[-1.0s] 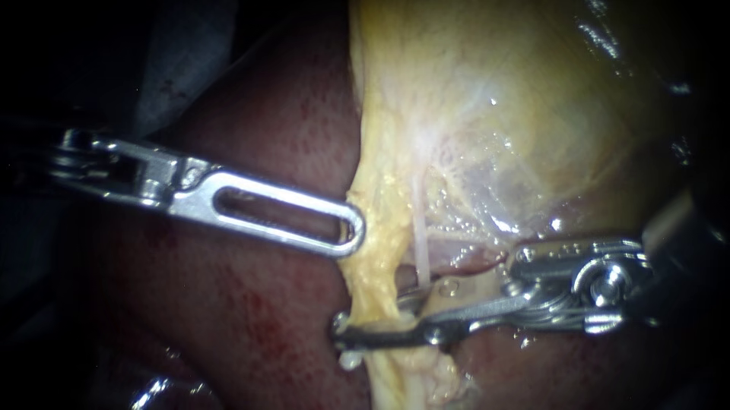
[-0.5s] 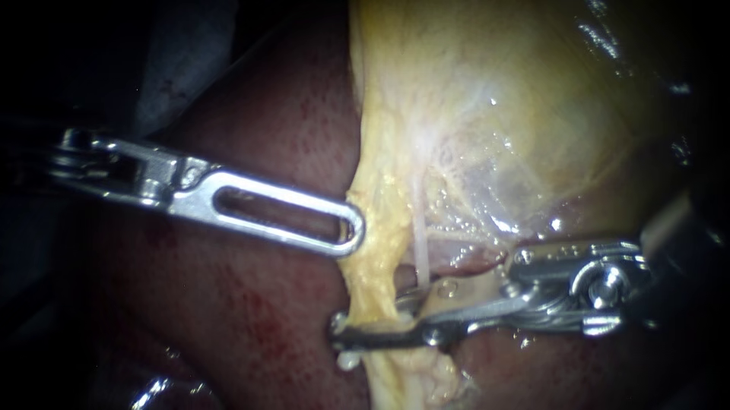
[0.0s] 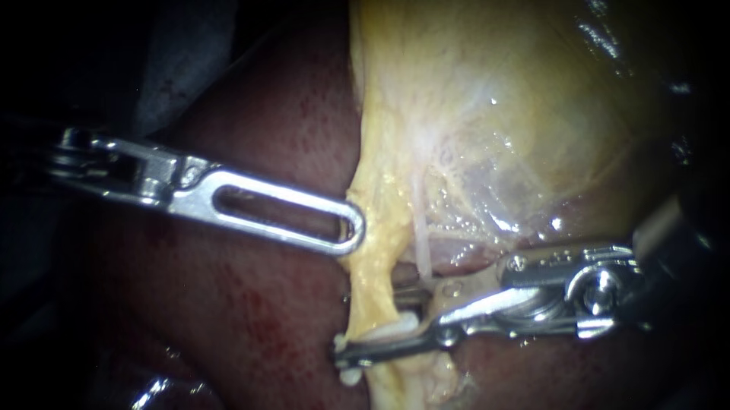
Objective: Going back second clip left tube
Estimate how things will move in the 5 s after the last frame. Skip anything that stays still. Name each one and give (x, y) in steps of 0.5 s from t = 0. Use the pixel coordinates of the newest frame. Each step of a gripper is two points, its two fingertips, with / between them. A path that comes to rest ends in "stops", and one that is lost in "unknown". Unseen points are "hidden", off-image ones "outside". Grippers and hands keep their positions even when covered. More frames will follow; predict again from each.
white surgical clip: (375, 333) (370, 334) (364, 336) (362, 336) (359, 337) (355, 339) (374, 319) (374, 317) (373, 316) (378, 321) (383, 327)
white surgical clip: (380, 361) (375, 363) (370, 364) (367, 364) (365, 366) (360, 366) (382, 339) (381, 338) (380, 337) (383, 342) (388, 348)
left gripper: (363, 231)/(357, 224) (363, 231)/(357, 224) (363, 231)/(357, 224) (363, 231)/(357, 224) (364, 231)/(358, 224) (364, 232)/(358, 225) (365, 224)/(359, 219) (364, 223)/(358, 218) (362, 221)/(356, 216) (370, 229)/(364, 223) (380, 239)/(373, 232)
right gripper: (349, 300)/(336, 360) (341, 298)/(331, 364) (333, 296)/(326, 368) (328, 294)/(324, 369) (327, 294)/(322, 370) (323, 296)/(316, 374) (342, 305)/(340, 380) (395, 265)/(394, 342) (484, 210)/(488, 289) (514, 195)/(521, 275) (529, 192)/(536, 272)

